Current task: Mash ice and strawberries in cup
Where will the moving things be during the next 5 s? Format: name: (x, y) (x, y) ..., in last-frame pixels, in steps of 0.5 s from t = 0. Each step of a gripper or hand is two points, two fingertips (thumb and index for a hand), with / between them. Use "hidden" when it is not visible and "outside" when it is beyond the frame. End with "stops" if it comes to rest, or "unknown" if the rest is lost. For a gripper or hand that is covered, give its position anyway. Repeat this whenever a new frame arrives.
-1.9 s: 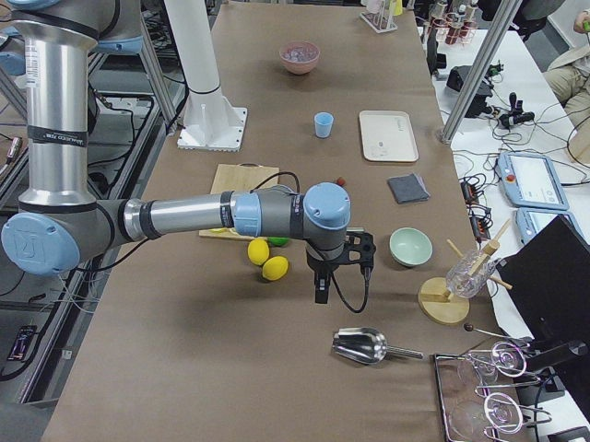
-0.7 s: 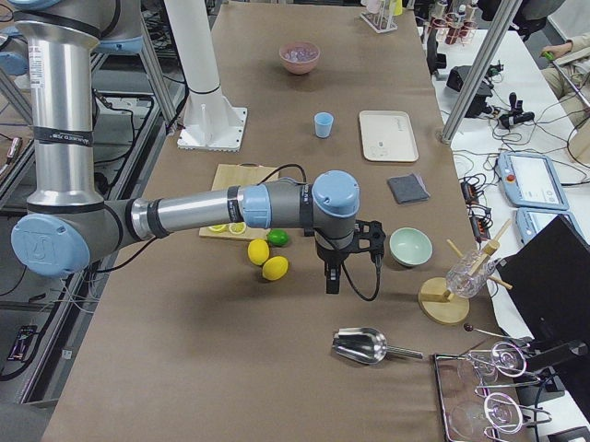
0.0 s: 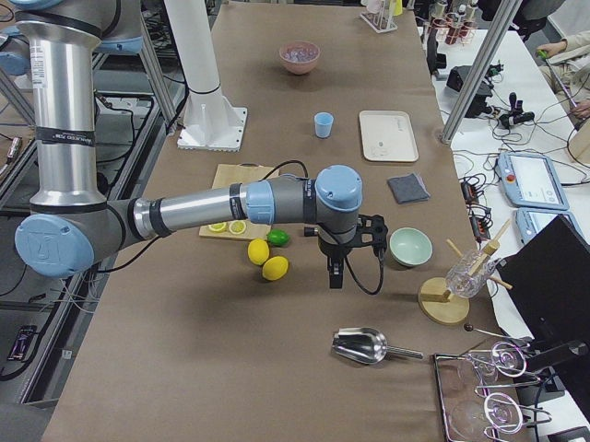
hand on the left: (540, 49)/(537, 55) (532, 49)/(531, 54) stops
robot's left gripper: outside outside outside outside (332, 11)/(328, 18) (320, 34)/(314, 41) (312, 48)/(305, 55) (308, 55)/(302, 61) (308, 57)/(302, 63) (305, 59)/(299, 65) (302, 59)/(296, 65)
robot's right gripper: (334, 251)/(335, 284) (334, 254)/(335, 287) (337, 252)/(339, 285) (338, 251)/(339, 283) (338, 251)/(339, 283) (337, 255)/(338, 287) (337, 258)/(337, 290) (341, 260)/(342, 292) stops

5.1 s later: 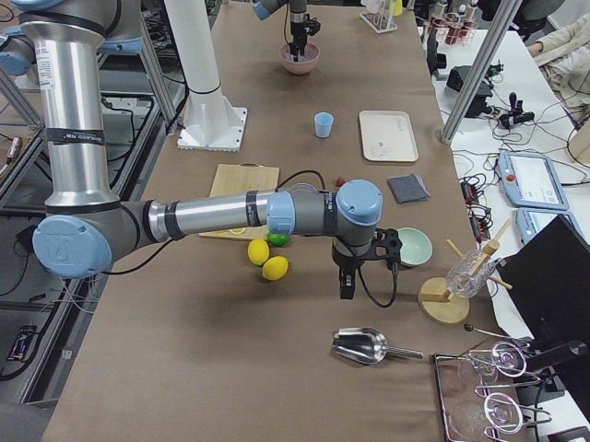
clear ice cube: (295, 59) (295, 59) (295, 59) (295, 59) (303, 57) (315, 54) (325, 56) (326, 78) (328, 99) (326, 112) (324, 116)
robot's left gripper: (302, 59)/(296, 65) (301, 60)/(295, 66) (300, 61)/(295, 66) (298, 61)/(295, 64) (301, 55)/(298, 57) (313, 48)/(311, 50) (329, 59)/(327, 60) (329, 86)/(327, 88) (328, 107)/(326, 108) (329, 114)/(327, 116) (325, 117)/(323, 119)
robot's right gripper: (344, 261)/(345, 294) (344, 261)/(345, 294) (345, 260)/(345, 293) (345, 260)/(346, 292) (347, 258)/(348, 290) (349, 256)/(351, 288) stops

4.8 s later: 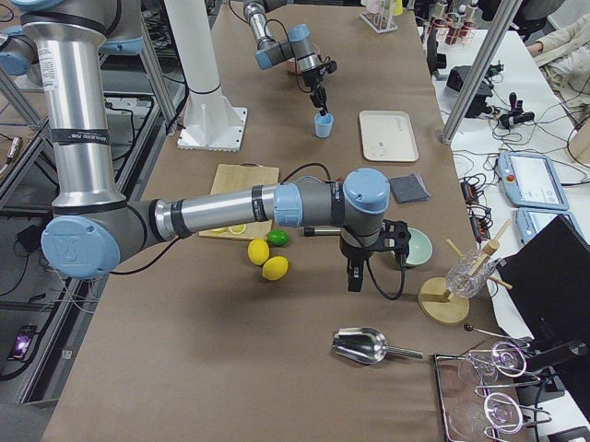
robot's left gripper: (326, 116)/(324, 118) (327, 113)/(323, 118) (332, 90)/(328, 98) (328, 49)/(324, 58) (312, 31)/(309, 42) (308, 37)/(307, 49) (303, 45)/(303, 57) (301, 47)/(301, 59) (299, 49)/(299, 61) stops

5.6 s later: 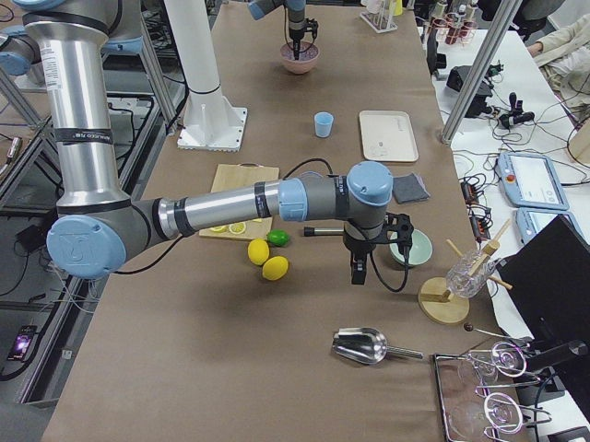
clear ice cube: (297, 59) (298, 57) (303, 46) (308, 34) (322, 46) (334, 68) (329, 85) (323, 101) (320, 113) (322, 116) hidden
hand on the left: (528, 49)/(528, 54) (532, 49)/(532, 55) (543, 49)/(542, 56) (555, 50)/(553, 56) (559, 52)/(557, 59) (562, 53)/(560, 61) (561, 53)/(558, 60) stops
robot's left gripper: (297, 54)/(297, 62) (298, 56)/(298, 61) (303, 50)/(302, 54) (308, 34)/(308, 38) (324, 44)/(324, 47) (334, 69)/(334, 72) (334, 97)/(333, 99) (322, 111)/(321, 113) (320, 114)/(319, 117) (323, 114)/(322, 117) (329, 98)/(326, 107)

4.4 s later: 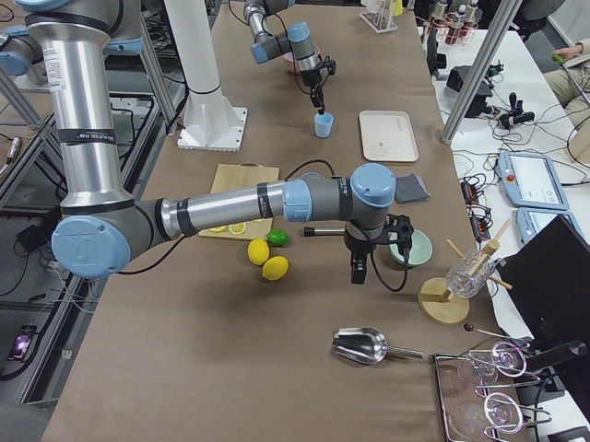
robot's left gripper: (323, 114)/(322, 117) (327, 104)/(325, 112) (332, 68)/(328, 79) (322, 41)/(316, 53) (313, 41)/(306, 52) (309, 43)/(303, 54) (309, 45)/(303, 56) (307, 46)/(301, 57) (303, 49)/(297, 59) (300, 52)/(295, 60) (299, 53)/(294, 60)

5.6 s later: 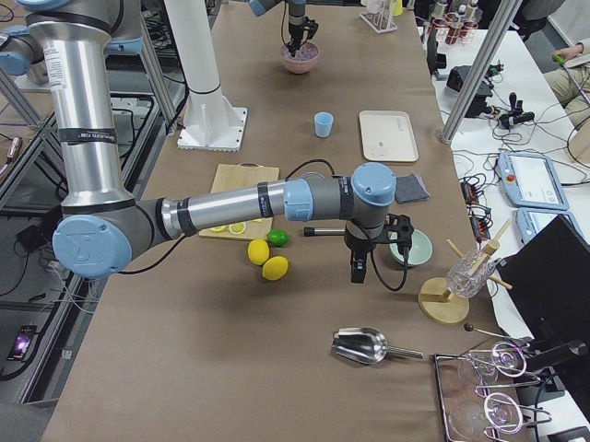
clear ice cube: (293, 57) (293, 57) (294, 56) (296, 54) (305, 58) (318, 65) (327, 77) (322, 102) hidden hidden hidden
hand on the left: (557, 53)/(555, 60) (557, 53)/(555, 60) (555, 53)/(553, 59) (553, 52)/(550, 58) (552, 52)/(549, 59) (551, 52)/(549, 59) (550, 53)/(548, 60) (546, 53)/(544, 60) stops
robot's left gripper: (298, 53)/(293, 60) (298, 54)/(293, 60) (297, 56)/(294, 60) (297, 55)/(295, 58) (305, 42)/(304, 44) (323, 52)/(322, 53) (329, 80)/(327, 81) (322, 103)/(321, 105) (320, 115)/(319, 116) (322, 118)/(321, 120) (327, 111)/(322, 118)
robot's right gripper: (356, 248)/(355, 279) (356, 247)/(355, 278) (356, 247)/(356, 278) (357, 246)/(357, 276) (359, 241)/(358, 271) stops

